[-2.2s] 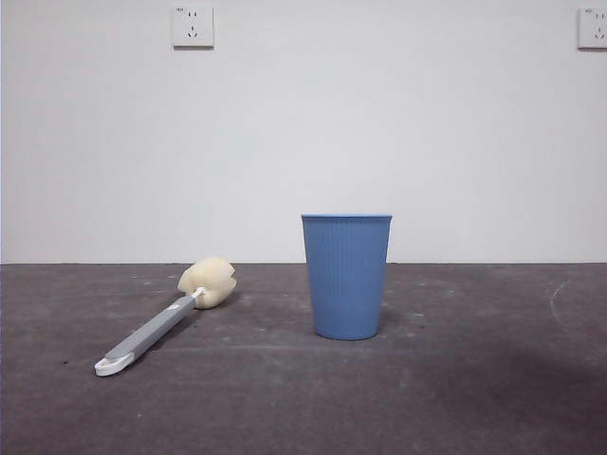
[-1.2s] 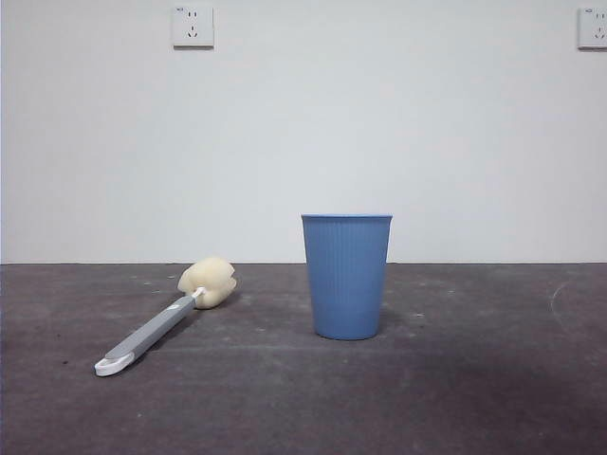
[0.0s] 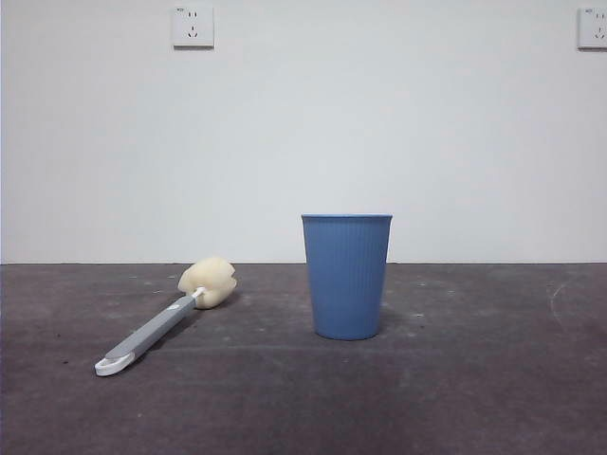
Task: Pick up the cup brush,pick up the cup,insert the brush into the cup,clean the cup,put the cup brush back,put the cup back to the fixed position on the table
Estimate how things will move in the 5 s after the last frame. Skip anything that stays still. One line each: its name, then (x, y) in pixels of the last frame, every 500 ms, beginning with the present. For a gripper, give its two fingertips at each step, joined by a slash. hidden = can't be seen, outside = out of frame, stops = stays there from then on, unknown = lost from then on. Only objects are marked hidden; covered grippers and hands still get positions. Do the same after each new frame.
sponge cup brush with grey handle: (173, 313) (173, 313) (173, 313) (173, 313) (173, 313) (173, 313) (185, 311) (202, 291) (177, 211) (125, 132) (109, 117)
left gripper: outside outside outside outside (58, 239)/(151, 217) (76, 331)/(177, 331) (100, 348)/(163, 354) (130, 324)/(154, 330) (91, 229)/(113, 235) (28, 147)/(45, 155) outside
right gripper: outside outside outside outside outside outside outside outside outside (435, 121)/(497, 201) (362, 261)/(427, 297)

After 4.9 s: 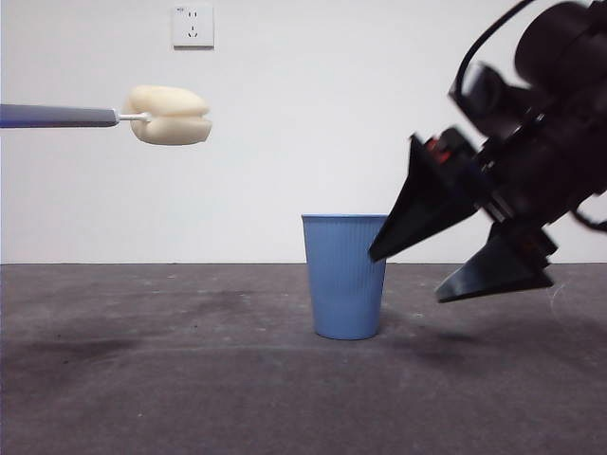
sponge cup brush with grey handle: (109, 117) (111, 118) (112, 118) (117, 124) (144, 150) (181, 184) (206, 206) (211, 235) (202, 251) (192, 237) (206, 239)
blue ribbed cup: (346, 275) (346, 275) (346, 265) (355, 239) (411, 217) (475, 214) (445, 223) (395, 241) (375, 247) stops
left gripper: outside outside outside outside outside outside outside (16, 231)/(14, 242) (3, 249)/(5, 262) outside outside
right gripper: (372, 255)/(438, 297) (323, 285)/(385, 298) (316, 294)/(369, 299) (325, 274)/(381, 277) (408, 262)/(439, 257) (511, 269)/(498, 250) (502, 275)/(467, 232) (456, 290)/(416, 233) (437, 297)/(394, 237) stops

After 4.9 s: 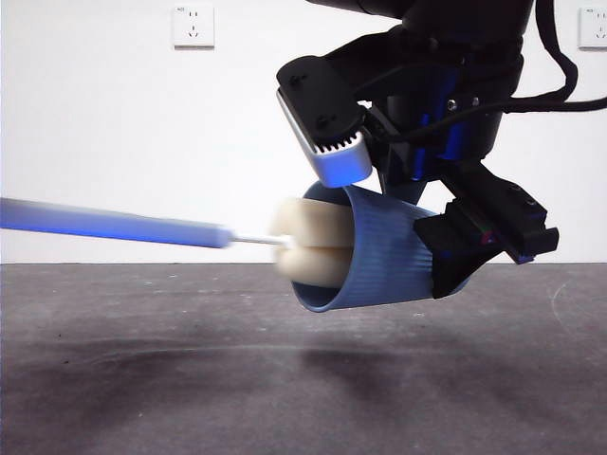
sponge cup brush with grey handle: (204, 235) (214, 256) (205, 239) (125, 165) (131, 164) (153, 272) (161, 307) (159, 312) stops
blue ribbed cup: (377, 247) (374, 247) (372, 245) (370, 226) (381, 2) hidden hidden hidden (358, 123) (373, 218) (390, 264)
left gripper: outside (42, 262)/(42, 275) outside outside (38, 189)/(62, 194) (75, 305)/(103, 311) (90, 343)/(118, 350) (73, 299)/(144, 299) (19, 175)/(87, 149) (0, 125)/(14, 86) (0, 123)/(2, 84)
right gripper: (437, 297)/(396, 237) (434, 297)/(393, 237) (431, 295)/(390, 235) (408, 283)/(403, 260) (346, 0)/(432, 8) outside outside outside (325, 171)/(398, 170) (344, 258)/(406, 256) (361, 299)/(417, 297)

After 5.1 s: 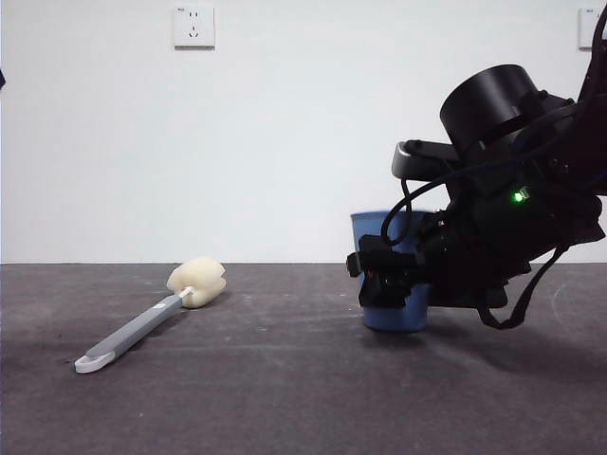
left gripper: (0, 123)/(2, 84) (0, 123)/(2, 84) (0, 125)/(6, 86) (0, 91)/(21, 69) outside outside outside outside outside outside outside
right gripper: (364, 302)/(419, 300) (365, 319)/(446, 314) (422, 230)/(519, 245) (529, 5)/(579, 89) (537, 14)/(567, 64) (555, 42)/(565, 49) stops

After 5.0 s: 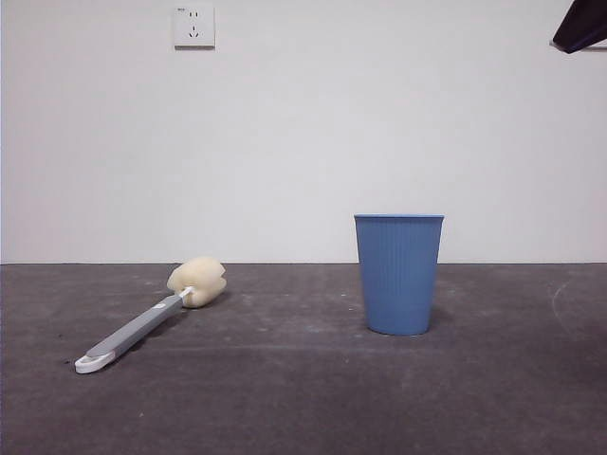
right gripper: (557, 45)/(566, 49) (564, 6)/(572, 11) outside outside outside outside outside outside outside outside outside

